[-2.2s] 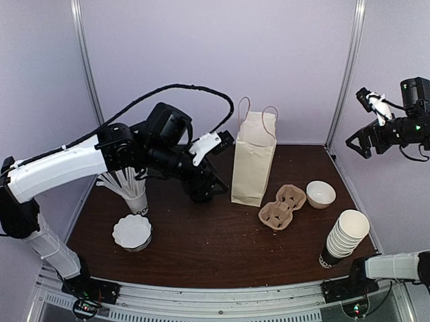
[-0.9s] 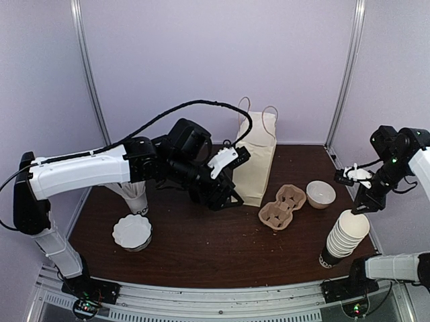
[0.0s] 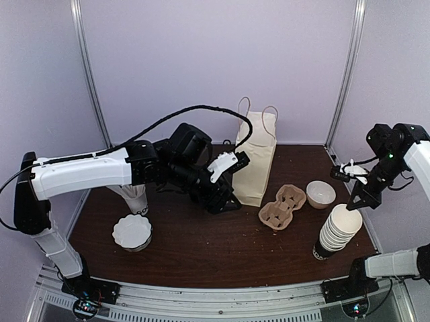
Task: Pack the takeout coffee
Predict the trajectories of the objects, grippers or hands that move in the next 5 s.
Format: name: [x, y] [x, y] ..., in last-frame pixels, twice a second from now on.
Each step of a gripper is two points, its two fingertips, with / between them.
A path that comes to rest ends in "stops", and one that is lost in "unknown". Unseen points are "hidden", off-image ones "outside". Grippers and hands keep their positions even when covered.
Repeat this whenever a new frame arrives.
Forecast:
stack of paper cups: [336, 233] [328, 226] [320, 219] [315, 221] stops
black paper coffee cup: [341, 225] [333, 217] [326, 209] [323, 205] [323, 206] [323, 207] [323, 206] [323, 206] [322, 206] [323, 206] [324, 203]
robot's left gripper: [232, 192]/[240, 207] [254, 184]/[270, 188] [289, 191]/[304, 191] [298, 203]/[312, 203] [299, 204]/[313, 203] [299, 205]/[312, 204] [299, 206]/[312, 205] [302, 198]/[315, 197] [305, 199]/[317, 198] [303, 203]/[313, 202] [304, 205]/[315, 203]
robot's right gripper: [349, 208]/[349, 208] [339, 199]/[339, 199] [337, 194]/[337, 194] [334, 190]/[334, 190] stops

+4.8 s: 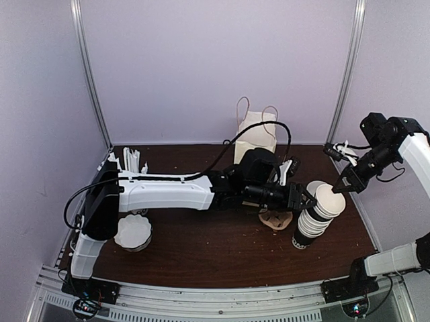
stack of paper cups: [314, 222] [312, 217] [312, 216] [312, 216] [312, 216] [312, 216] [312, 216] [312, 216] [312, 216] [320, 214] [334, 211]
black paper coffee cup: [324, 206] [326, 195] [329, 179] [315, 178] [264, 226] [235, 246] [230, 247] stops
robot's left gripper: [305, 204]/[315, 203] [296, 208]/[307, 205] [297, 203]/[310, 201] [259, 170]/[275, 176] [175, 144]/[195, 154] [156, 144]/[176, 154] [162, 149]/[182, 160] [170, 147]/[190, 160] [176, 149]/[196, 162] [174, 151]/[193, 165] [173, 151]/[192, 163]
robot's right gripper: [334, 191]/[334, 191] [336, 182]/[336, 182] [342, 162]/[342, 162] [330, 159]/[330, 159] [257, 212]/[257, 212] [231, 229]/[231, 229] [233, 229]/[233, 218] [313, 203]/[312, 188] [321, 221]/[321, 208] [315, 215]/[316, 214] [333, 209]/[333, 209]

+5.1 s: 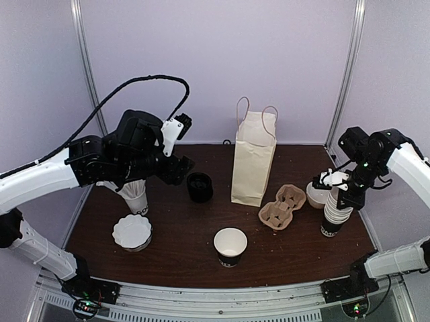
stack of paper cups: [337, 210] [349, 191] [346, 172] [339, 165] stops
black plastic lid: [200, 182] [200, 182] [200, 182] [200, 182] [200, 182] [200, 182] [200, 182] [200, 182] [199, 182] [194, 161] [197, 145]
robot's left gripper: [174, 151]/[193, 164] [175, 156]/[194, 169] [172, 158]/[191, 170] [173, 160]/[192, 172] [188, 176]/[200, 189] [187, 163]/[200, 169] [183, 172]/[195, 177] [186, 180]/[193, 183] [187, 180]/[191, 182] [183, 154]/[186, 156] [191, 146]/[193, 147]
robot's right gripper: [339, 206]/[339, 206] [348, 184]/[348, 184] [344, 160]/[344, 160] [335, 159]/[341, 155] [343, 149]/[352, 141] [317, 194]/[322, 185] [315, 193]/[320, 184] [313, 196]/[317, 186] [311, 198]/[315, 188] [310, 197]/[315, 188] [305, 147]/[312, 141]

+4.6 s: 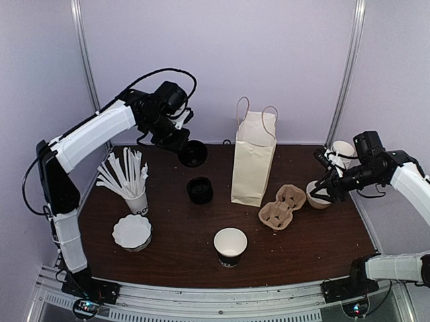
black plastic lid: [192, 154] [199, 141] [206, 129] [213, 128] [215, 128] [214, 125] [214, 125] [217, 129] [229, 146] [242, 179] [237, 217]
robot's left gripper: [181, 150]/[184, 151] [194, 140]/[196, 140] [201, 123]/[202, 124] [209, 125]/[210, 126] [210, 123]/[211, 124] [210, 121]/[211, 122] [211, 120]/[212, 121] [212, 122]/[213, 123] [212, 125]/[218, 130] [169, 134]/[181, 143] [155, 144]/[170, 151]
robot's right gripper: [311, 194]/[316, 185] [290, 138]/[295, 133] [242, 140]/[241, 147] [226, 118]/[219, 131] [224, 116]/[217, 129] [225, 115]/[216, 129] [222, 122]/[215, 135] [222, 122]/[215, 135] [222, 132]/[219, 141] [246, 188]/[247, 169] [243, 231]/[235, 208]

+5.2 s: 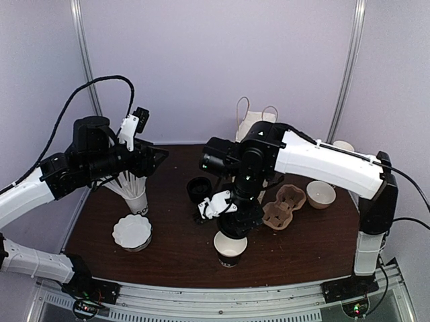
black plastic lid: [233, 225] [230, 236] stops
robot's left gripper: [152, 145]/[167, 152] [144, 145]/[159, 152] [146, 147]/[162, 154] [148, 148]/[163, 155] [150, 149]/[165, 156] [184, 175]/[195, 180] [190, 232]/[203, 237] [205, 234]/[217, 237] [210, 239]/[221, 241] [214, 238]/[224, 240] [215, 239]/[222, 238]
robot's right gripper: [240, 234]/[231, 212] [238, 244]/[227, 224] [238, 247]/[227, 228] [239, 248]/[226, 226] [238, 249]/[223, 222] [275, 202]/[273, 173] [263, 230]/[267, 218] [244, 235]/[247, 230] [244, 237]/[246, 233] [244, 238]/[245, 236] [244, 239]/[246, 239]

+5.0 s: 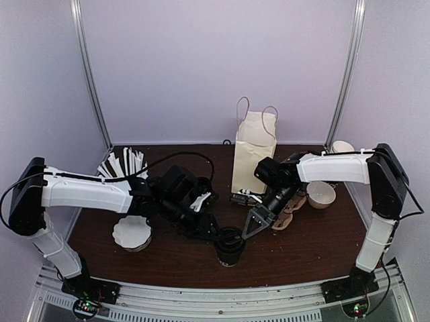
robot's left gripper: [215, 239]/[222, 238] [215, 232]/[226, 234] [215, 221]/[223, 223] [217, 225]/[225, 227] [214, 223]/[223, 225] [205, 229]/[213, 230] [206, 232]/[214, 232] [207, 232]/[215, 232] [206, 230]/[215, 231] [208, 232]/[217, 232] [212, 237]/[217, 236]
robot's right gripper: [244, 239]/[246, 239] [246, 233]/[250, 228] [257, 238]/[259, 229] [251, 252]/[252, 238] [250, 232]/[255, 219] [257, 238]/[259, 229] [248, 245]/[249, 239] stops

